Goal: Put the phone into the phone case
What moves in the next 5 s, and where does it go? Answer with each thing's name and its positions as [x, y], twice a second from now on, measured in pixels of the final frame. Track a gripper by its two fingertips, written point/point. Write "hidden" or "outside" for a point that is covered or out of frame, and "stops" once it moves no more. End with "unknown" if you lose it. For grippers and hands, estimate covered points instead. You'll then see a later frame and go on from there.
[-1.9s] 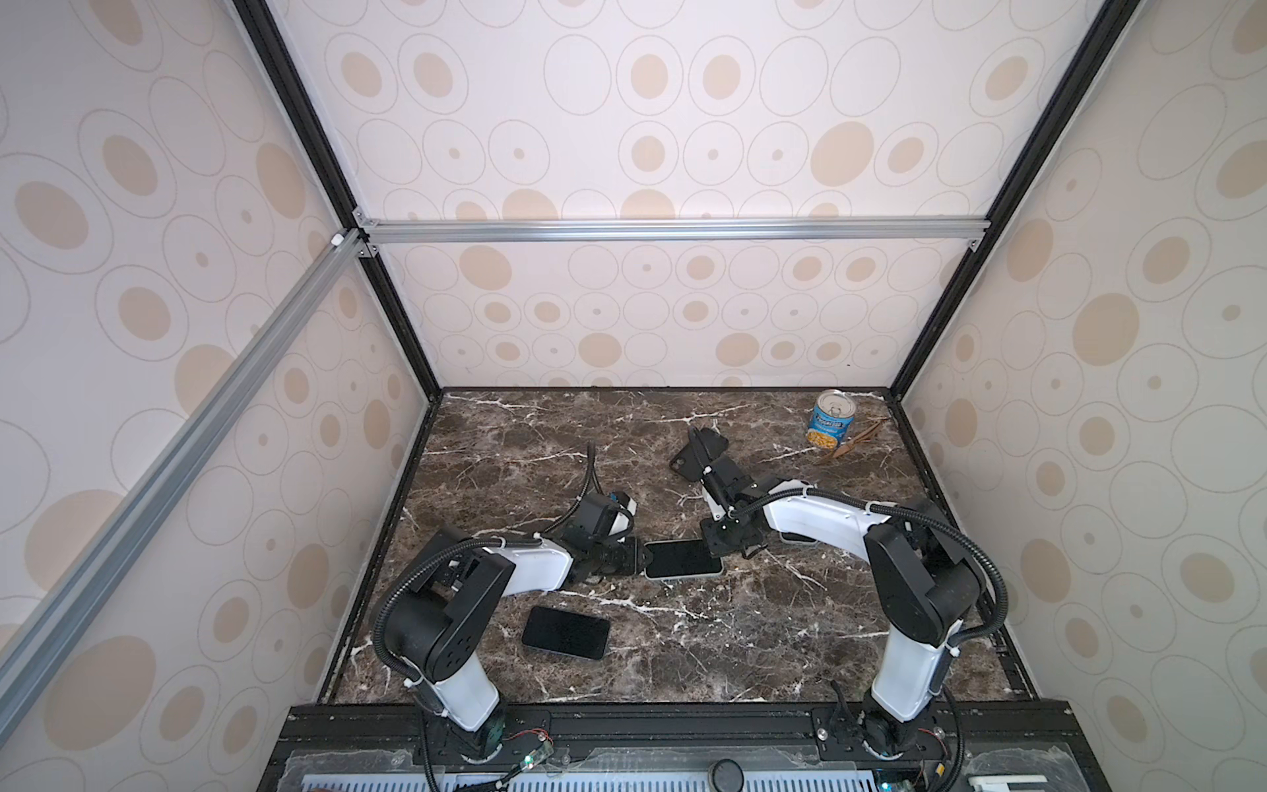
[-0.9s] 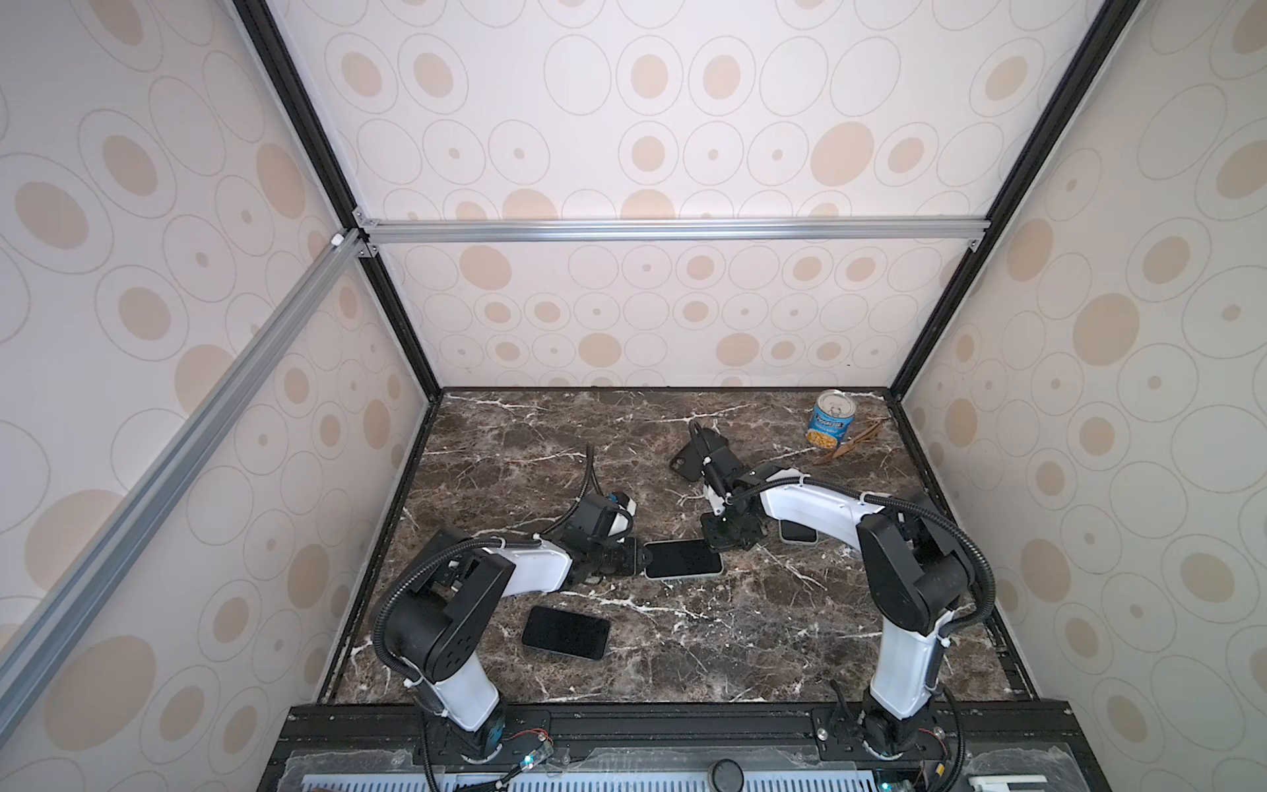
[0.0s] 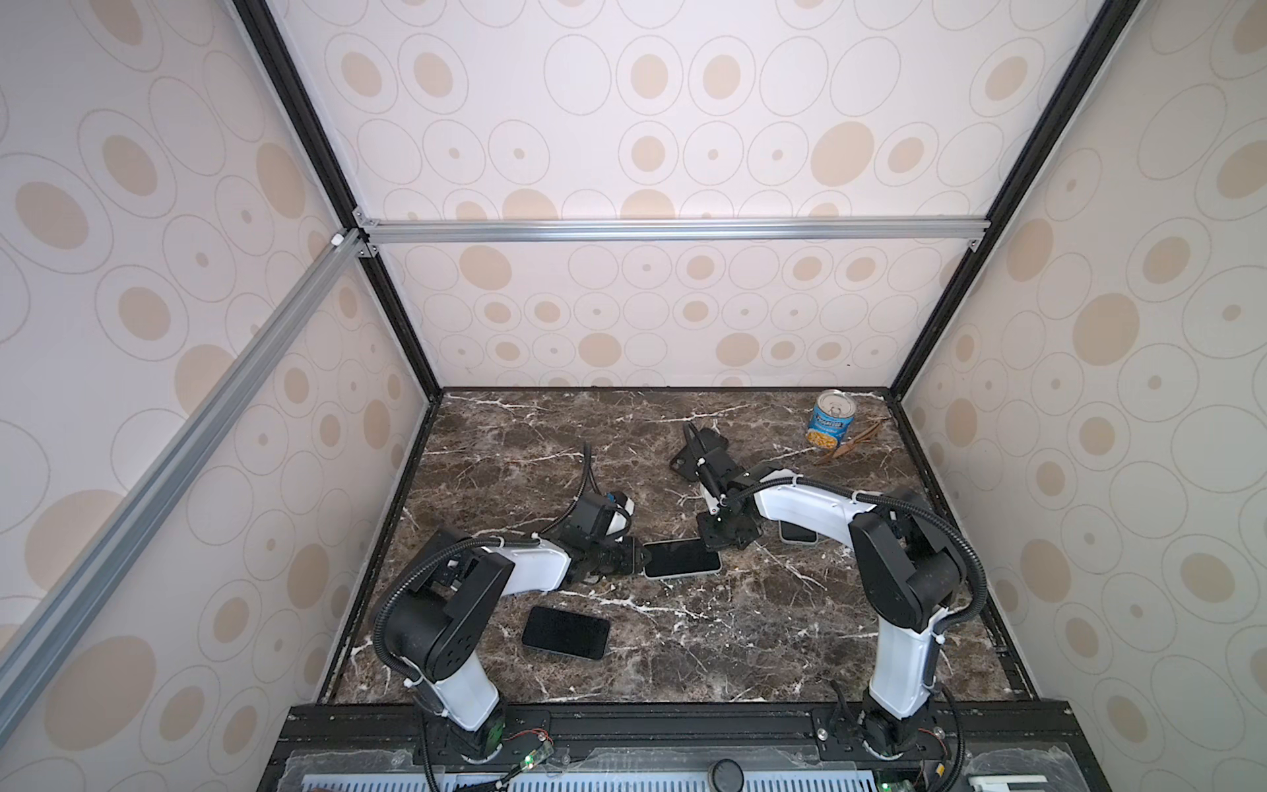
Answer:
phone in light-edged case: [681, 558] [681, 558] [681, 558] [681, 558] [681, 558] [681, 556] [683, 555] [707, 532] [731, 520] [754, 511] [755, 511]
robot's left gripper: [644, 559]/[652, 558] [640, 550]/[648, 549] [613, 463]/[627, 465] [578, 463]/[609, 474] [574, 460]/[608, 471] [572, 459]/[606, 470] [570, 458]/[604, 469] [564, 456]/[598, 465] stops
robot's right gripper: [713, 552]/[716, 551] [710, 546]/[715, 545] [678, 523]/[705, 502] [685, 574]/[693, 536] [681, 577]/[684, 536] [682, 573]/[684, 535] [682, 571]/[686, 537] [696, 546]/[714, 522] [728, 517]/[758, 508] [735, 513]/[768, 513] [737, 510]/[774, 513]

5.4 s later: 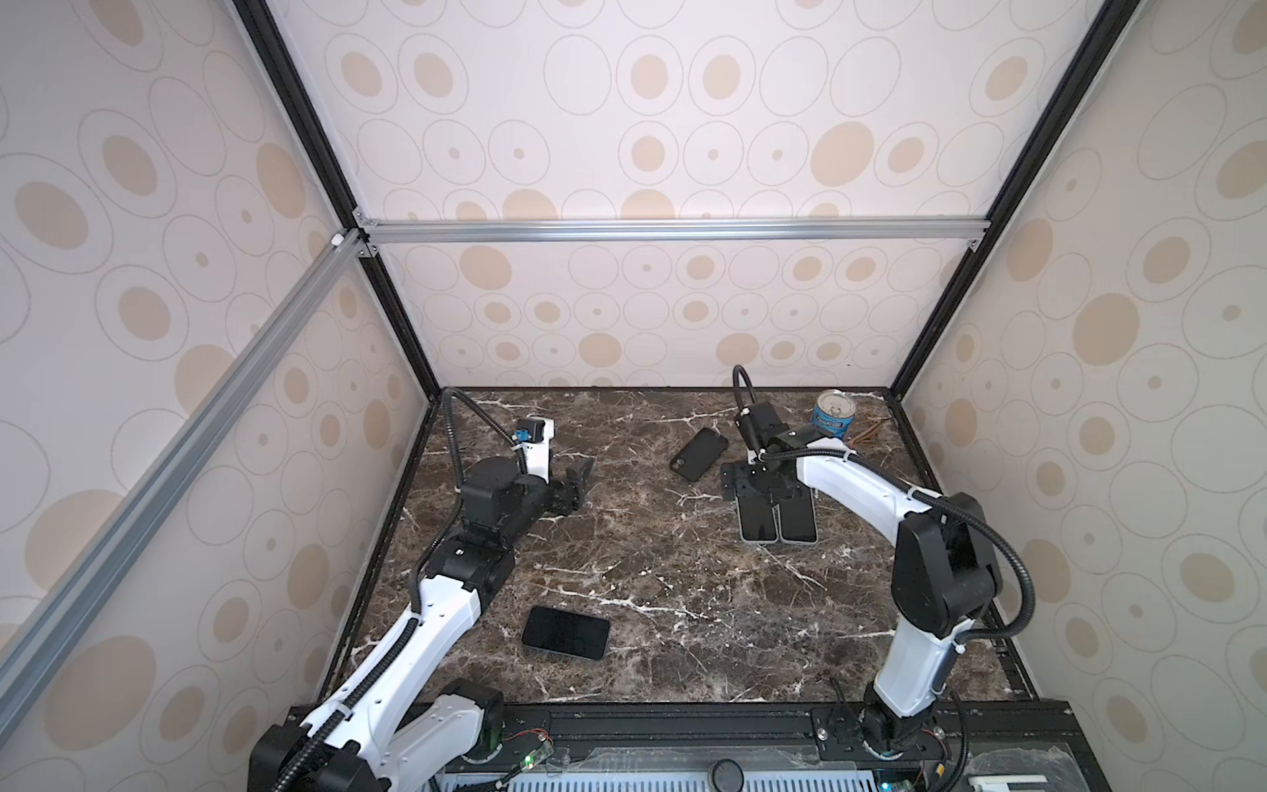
black phone: [566, 632] [566, 632] [566, 632] [566, 632] [565, 633] [586, 626] [612, 616] [636, 606] [655, 598] [663, 592] [663, 591]
robot's left gripper: [555, 453]/[589, 460] [543, 492]/[576, 487] [508, 512]/[538, 494] [501, 508]/[529, 487] [501, 506]/[526, 485] [500, 505]/[525, 484] [500, 507]/[524, 486] [513, 512]/[536, 492] [565, 525]/[589, 512] [600, 540]/[623, 533] [625, 555]/[642, 549]
robot's right gripper: [726, 490]/[772, 489] [633, 535]/[666, 495] [594, 623]/[611, 569] [565, 653]/[578, 600] [564, 661]/[575, 608] [566, 651]/[574, 611] [598, 641]/[608, 605] [629, 620]/[645, 589] [649, 609]/[669, 581] [656, 602]/[678, 575] [655, 598]/[677, 571]

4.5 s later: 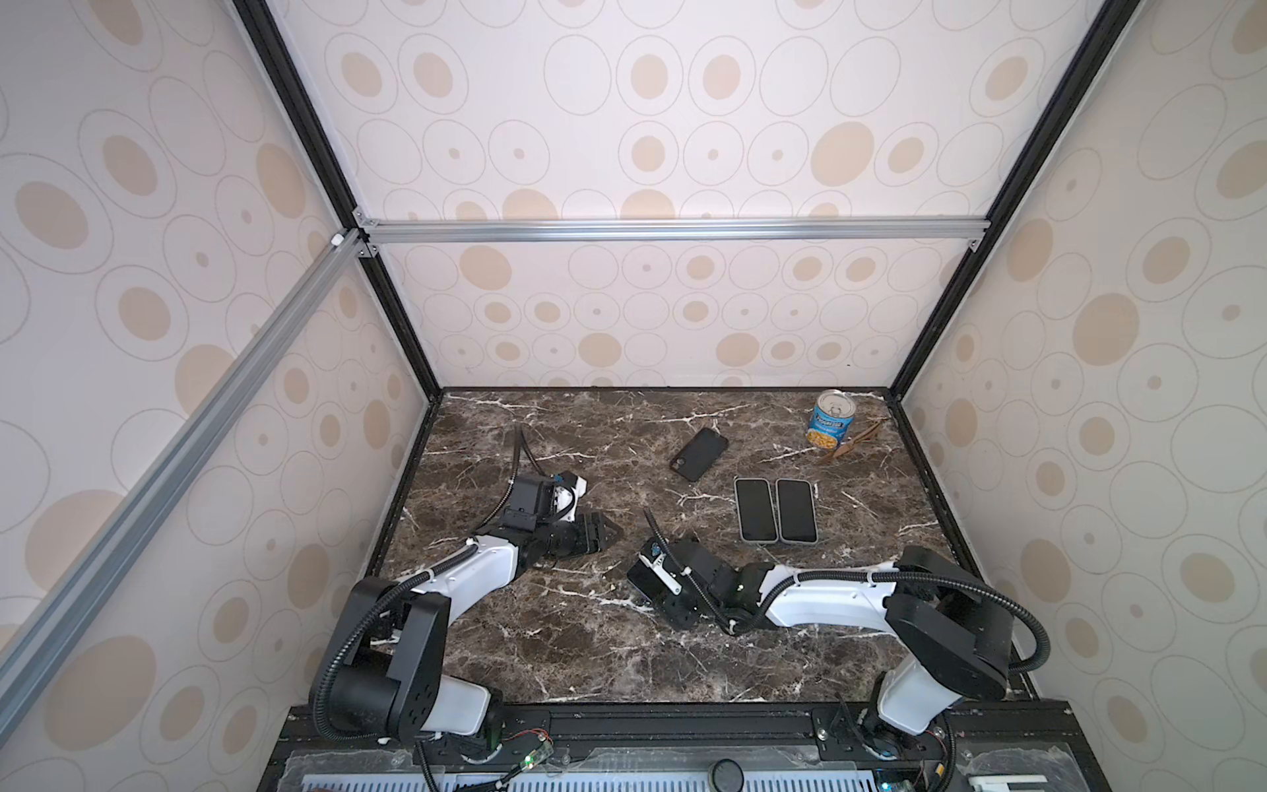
black phone: [663, 592] [663, 591] [663, 590] [665, 589] [667, 571] [658, 506] [649, 444] [654, 438] [657, 443] [662, 444] [703, 444]
robot's left gripper: [600, 540]/[623, 533] [625, 555]/[642, 549] [636, 561]/[645, 558] [646, 558]/[649, 558] [643, 545]/[645, 544] [636, 498]/[638, 498] [607, 436]/[608, 437] [607, 441]/[607, 443] [608, 447]/[608, 449] [600, 432]/[605, 441] [590, 421]/[608, 421]
robot's right gripper: [656, 602]/[678, 575] [655, 598]/[677, 571] [652, 596]/[675, 570] [654, 596]/[677, 570] [649, 582]/[684, 547] [688, 513]/[729, 490] [715, 463]/[733, 445] [695, 449]/[696, 430] [692, 449]/[691, 443] [692, 450]/[692, 448] [727, 450]/[729, 449]

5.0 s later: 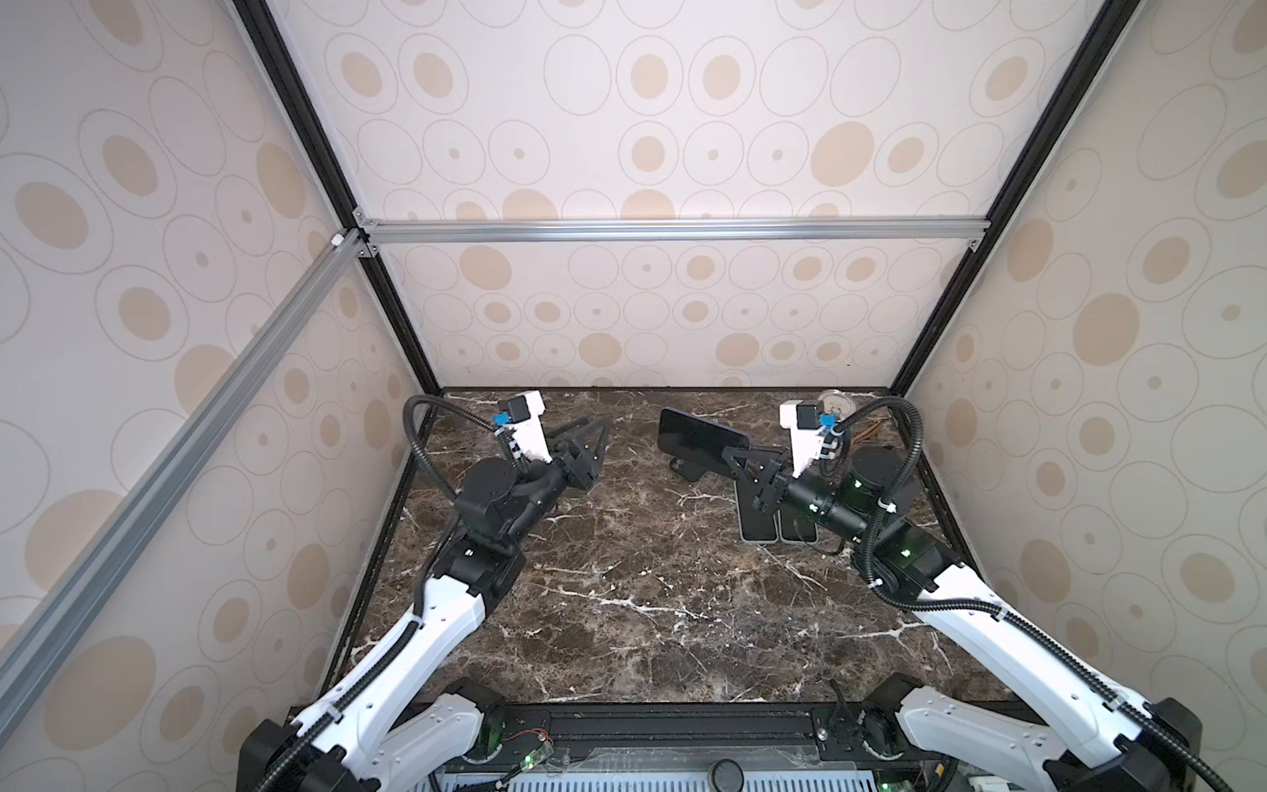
black phone: [703, 444] [756, 447] [767, 454] [778, 460] [779, 464] [768, 467] [757, 470] [748, 470] stops
black phone case: [699, 453] [699, 453] [700, 453] [700, 453] [694, 462] [678, 485] [662, 508] [652, 524] [646, 536] [643, 545] [641, 555]
robot's left gripper: [590, 421]/[608, 421] [648, 457]/[670, 456] [665, 467]/[686, 464] [672, 470]/[688, 469] [672, 467]/[682, 466] [660, 473]/[664, 473] [622, 503]/[626, 503] [608, 538]/[610, 538] [603, 538]/[609, 538] [607, 529]/[613, 529] [606, 542]/[606, 542]
robot's right gripper: [727, 450]/[729, 449] [773, 456]/[776, 455] [800, 468]/[803, 467] [803, 473]/[806, 472] [795, 473]/[798, 472] [797, 473]/[799, 472] [781, 473]/[784, 472] [759, 473]/[761, 472] stops

